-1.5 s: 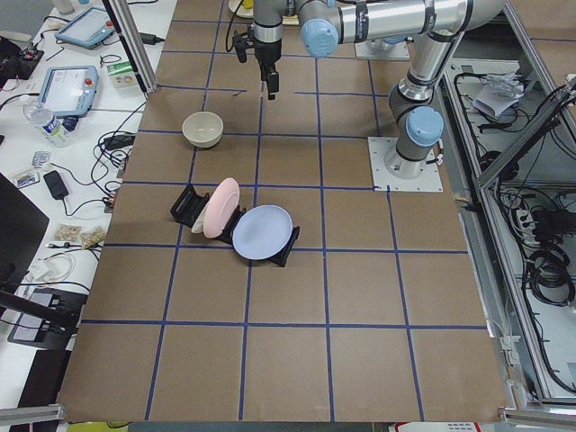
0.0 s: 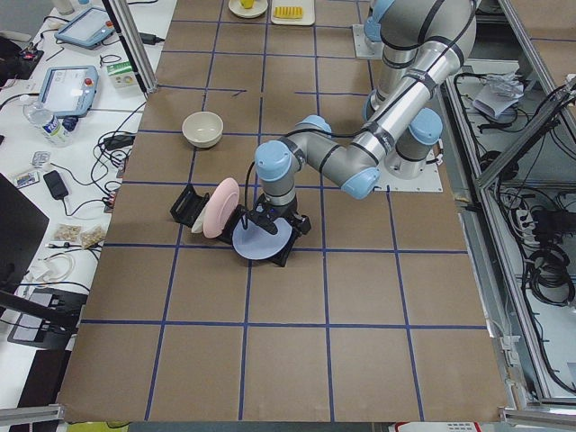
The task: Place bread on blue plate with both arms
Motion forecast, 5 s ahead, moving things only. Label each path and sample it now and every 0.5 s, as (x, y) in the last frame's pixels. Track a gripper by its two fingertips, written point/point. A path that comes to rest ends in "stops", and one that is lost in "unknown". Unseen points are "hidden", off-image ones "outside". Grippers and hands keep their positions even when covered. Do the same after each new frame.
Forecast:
blue plate: (262, 232) (261, 233) (261, 233) (260, 234) (261, 234) (261, 234) (261, 234) (261, 234) (264, 233) (267, 232) (274, 219)
right gripper: (272, 236)/(286, 234) (271, 242)/(285, 240) (269, 249)/(284, 247) (268, 256)/(283, 253) (275, 243)/(289, 239) (281, 229)/(296, 226) (281, 239)/(294, 235) (279, 254)/(290, 250) (281, 254)/(288, 251) (283, 251)/(286, 249) (287, 237)/(291, 235)

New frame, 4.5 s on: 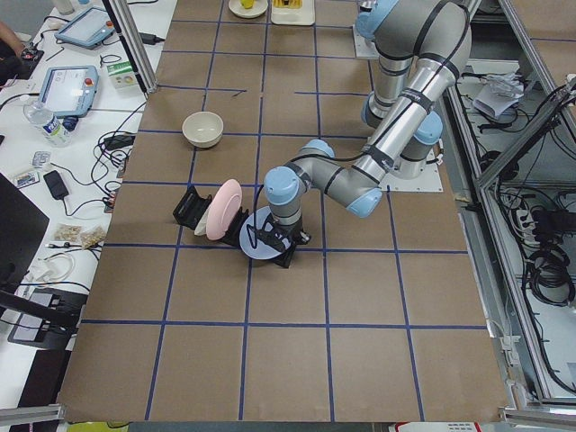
blue plate: (267, 232) (275, 219) (279, 182) (278, 134) (264, 93) (261, 82) (263, 87) stops
yellow ridged bread: (287, 2) hidden hidden hidden hidden hidden hidden hidden hidden (261, 75) (261, 83)
right gripper: (283, 251)/(286, 249) (287, 237)/(291, 235) (288, 201)/(291, 200) (282, 156)/(285, 154) (264, 115)/(265, 112) (259, 102)/(259, 99) (259, 104)/(259, 99) (249, 93)/(251, 87) (246, 75)/(248, 68) (254, 51)/(256, 45) (265, 53)/(267, 46)
left gripper: (287, 4)/(287, 0) outside outside outside outside outside outside outside (252, 52)/(253, 47) (257, 75)/(259, 69) (252, 76)/(257, 69)

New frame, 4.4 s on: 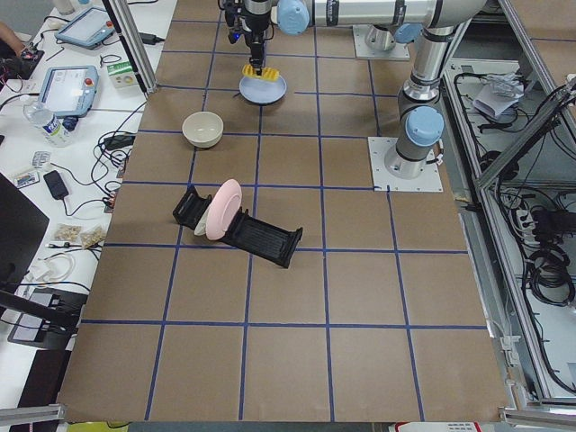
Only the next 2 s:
yellow ridged bread: (261, 73) (261, 81) (261, 89) stops
right gripper: (251, 50)/(253, 44) (262, 52)/(264, 46) (273, 54)/(274, 48) stops
left gripper: (258, 75)/(260, 69) (254, 76)/(257, 69) (249, 75)/(254, 66) (248, 43)/(252, 35) (247, 11)/(250, 5)

